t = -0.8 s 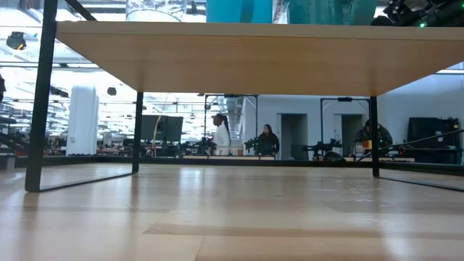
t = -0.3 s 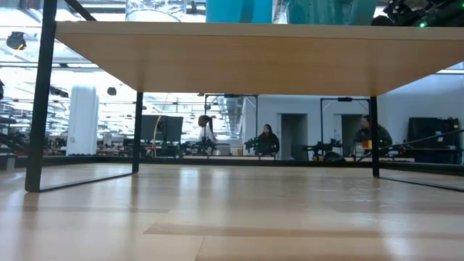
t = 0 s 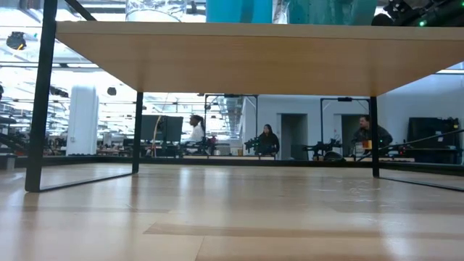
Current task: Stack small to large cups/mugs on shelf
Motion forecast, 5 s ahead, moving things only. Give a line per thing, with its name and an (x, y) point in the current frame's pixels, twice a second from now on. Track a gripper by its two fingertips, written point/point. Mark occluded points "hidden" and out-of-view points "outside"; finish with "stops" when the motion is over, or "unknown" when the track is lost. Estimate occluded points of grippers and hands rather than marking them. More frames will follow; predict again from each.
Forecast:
left gripper: outside outside (94, 16)/(125, 17) (93, 44)/(130, 47) (98, 57)/(136, 60) (103, 65)/(141, 68) (106, 68)/(144, 71) (109, 71)/(146, 74) stops
right gripper: (336, 35)/(371, 38) (355, 38)/(392, 40) (366, 45)/(402, 46) (365, 55)/(401, 56) (363, 65)/(399, 65) (361, 72)/(397, 71) (360, 77)/(395, 76) (359, 80)/(394, 80) stops

